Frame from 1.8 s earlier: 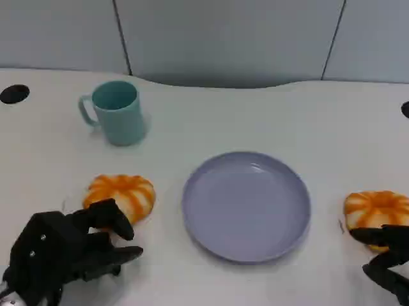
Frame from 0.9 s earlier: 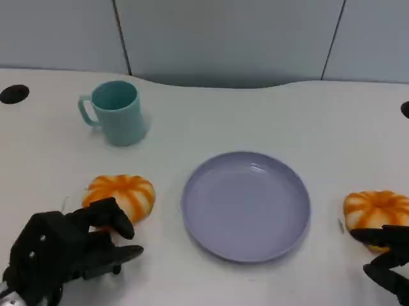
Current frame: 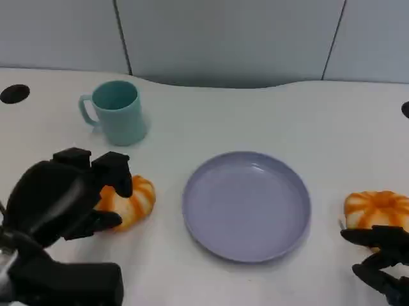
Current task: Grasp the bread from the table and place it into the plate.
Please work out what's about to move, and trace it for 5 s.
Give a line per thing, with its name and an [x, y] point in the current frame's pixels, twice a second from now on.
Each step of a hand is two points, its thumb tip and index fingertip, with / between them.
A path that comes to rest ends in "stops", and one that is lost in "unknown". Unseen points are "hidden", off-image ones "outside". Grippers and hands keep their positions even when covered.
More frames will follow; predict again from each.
orange striped bread: [119, 202] [119, 202] [119, 202] [119, 202] [119, 202] [120, 201] [123, 198] [134, 187] [152, 176] [157, 173] [157, 173]
left black robot hand: [120, 220]/[127, 195] [114, 224]/[129, 189] [107, 227]/[131, 183] [113, 228]/[132, 181] [117, 227]/[133, 180] [118, 225]/[132, 178] [122, 221]/[130, 175] [135, 203]/[131, 167] [156, 170]/[152, 144] [184, 140]/[183, 125] [189, 153]/[197, 131]
right black robot hand: [353, 267]/[341, 233] [350, 267]/[339, 233] [348, 268]/[337, 233] [350, 267]/[338, 232] [352, 268]/[339, 232] [354, 268]/[340, 232] [356, 267]/[343, 231] [359, 263]/[345, 227] [355, 262]/[342, 225] [351, 261]/[338, 225] [351, 262]/[338, 226]

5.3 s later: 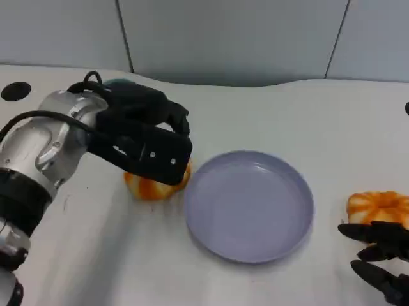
orange striped bread: [157, 173] [157, 173] [157, 173] [157, 173] [159, 174] [160, 170] [173, 159] [202, 143] [232, 128] [239, 156] [246, 185]
left black robot hand: [167, 171]/[186, 136] [149, 187]/[177, 126] [150, 197]/[170, 140] [152, 206]/[164, 154] [157, 205]/[163, 160] [161, 197]/[161, 160] [173, 188]/[173, 150] [197, 178]/[201, 132] [221, 167]/[230, 115] [216, 184]/[239, 139] [211, 201]/[249, 163]
right black robot hand: [351, 263]/[339, 228] [351, 265]/[339, 228] [354, 265]/[341, 229] [356, 266]/[342, 230] [359, 266]/[345, 229] [360, 265]/[346, 228] [359, 264]/[345, 227] [355, 263]/[342, 226] [352, 261]/[339, 226] stops

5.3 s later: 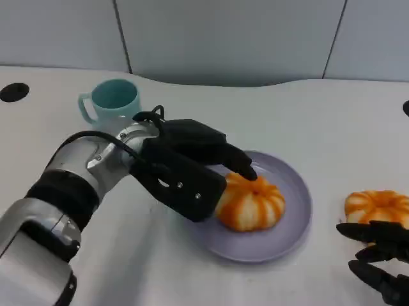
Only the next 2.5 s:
left black robot hand: [208, 212]/[254, 178] [196, 205]/[252, 153] [179, 218]/[216, 177] [162, 237]/[171, 212] [148, 253]/[136, 241] [151, 254]/[139, 243]
right black robot hand: [349, 263]/[337, 227] [348, 263]/[336, 227] [351, 265]/[338, 229] [355, 267]/[342, 231] [359, 269]/[346, 233] [367, 269]/[352, 233]

